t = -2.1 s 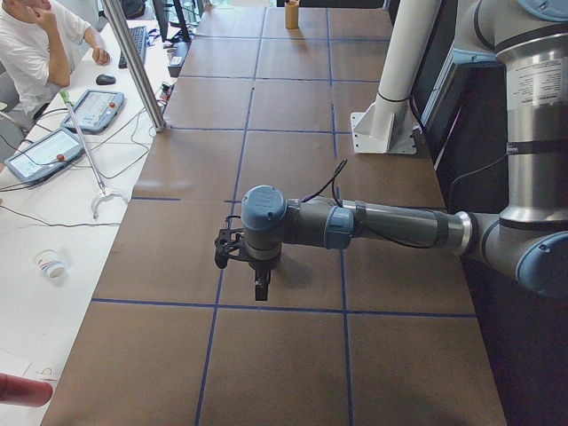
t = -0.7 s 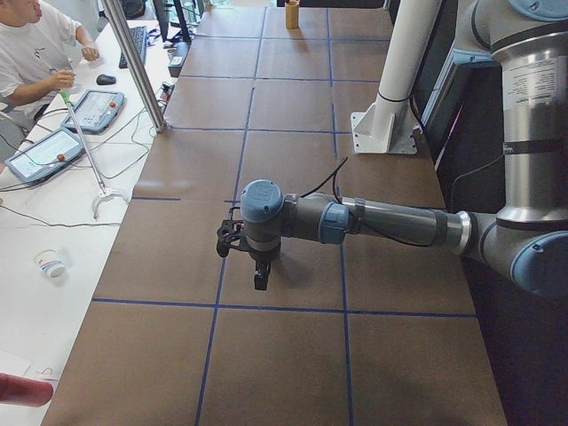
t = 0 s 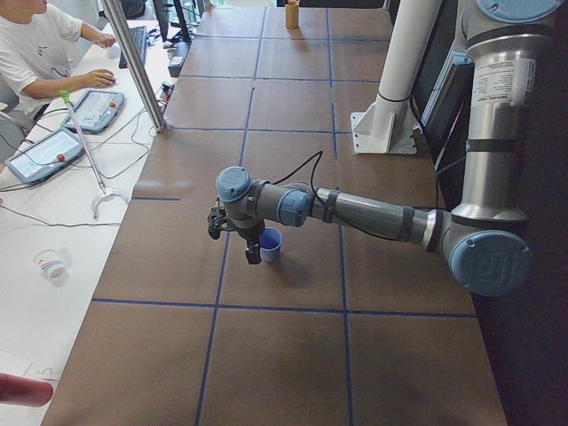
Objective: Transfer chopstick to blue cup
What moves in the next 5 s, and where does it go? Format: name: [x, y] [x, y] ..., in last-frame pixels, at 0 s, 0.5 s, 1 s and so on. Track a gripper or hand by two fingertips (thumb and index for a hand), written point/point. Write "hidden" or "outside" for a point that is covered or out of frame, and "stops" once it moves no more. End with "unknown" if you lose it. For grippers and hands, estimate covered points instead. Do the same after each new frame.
blue cup: [271, 244] [271, 244] [271, 244] [271, 234] [275, 169] [278, 130] [279, 120] stops
robot's left gripper: [259, 261]/[261, 234] [266, 262]/[267, 237] [270, 267]/[271, 244] [265, 240]/[266, 236] [267, 168]/[266, 167] [286, 127]/[286, 126] [285, 119]/[284, 118] [285, 120]/[285, 119] [286, 122]/[285, 121] [289, 118]/[284, 105] [288, 116]/[283, 99]

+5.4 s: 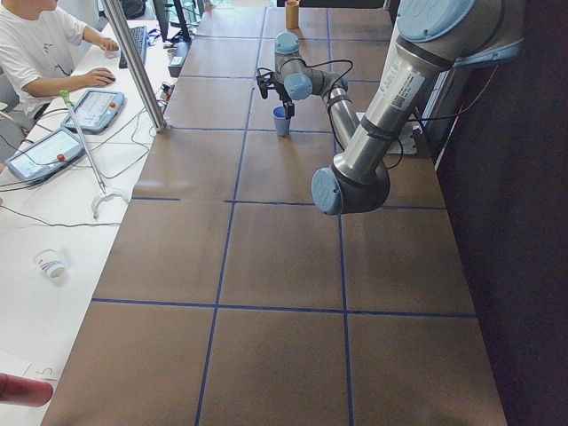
robot's right gripper: outside outside [300, 1]/outside [300, 2]/outside [301, 1]/[302, 0] outside outside outside outside outside [279, 1]/[279, 1]

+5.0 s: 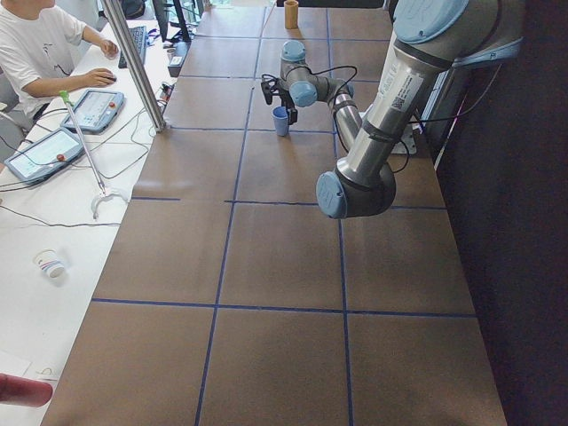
pink chopstick: [270, 12] [275, 31] [281, 50] [284, 60] hidden hidden hidden hidden hidden hidden [286, 104]
robot's left gripper: [291, 125]/[285, 108] [287, 135]/[281, 117] [283, 140]/[277, 122] [284, 141]/[278, 122] [285, 141]/[278, 122] [285, 139]/[278, 120] [285, 139]/[278, 120] [284, 148]/[277, 129] [272, 175]/[274, 155] [259, 222]/[269, 200] [254, 267]/[268, 241]
robot's right gripper: outside [290, 23]/[291, 23] [293, 37]/[293, 37] [282, 49]/[282, 49] [284, 64]/[284, 64] [284, 79]/[285, 78] [273, 72]/[278, 70] [254, 45]/[262, 43] [261, 38]/[263, 33] [277, 20]/[275, 14] [286, 14]/[283, 8]

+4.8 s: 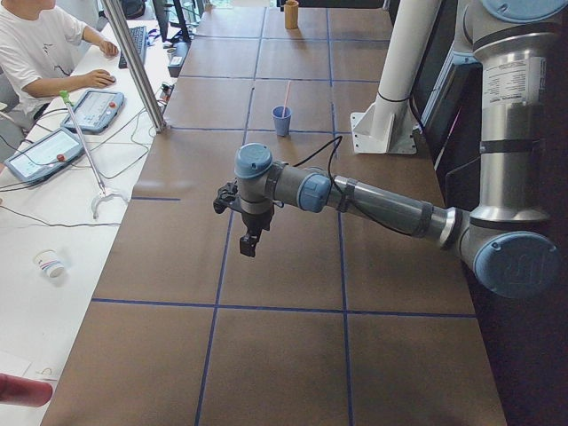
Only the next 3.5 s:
hand on the right: [104, 51]/[111, 56] [104, 51]/[111, 56] [104, 51]/[111, 56] [104, 51]/[111, 56] [104, 51]/[111, 56] [106, 49]/[114, 51] [110, 42]/[119, 41] [112, 37]/[122, 35]
robot's left gripper: [253, 255]/[267, 231] [253, 288]/[267, 259] [252, 294]/[263, 264] [255, 291]/[262, 260] [255, 298]/[261, 266] [256, 299]/[262, 267] [253, 302]/[260, 270] [256, 305]/[263, 274]
robot's right gripper: [284, 16]/[281, 10] [287, 12]/[283, 6] [287, 9]/[285, 3] [288, 6]/[286, 0] [290, 3]/outside stops

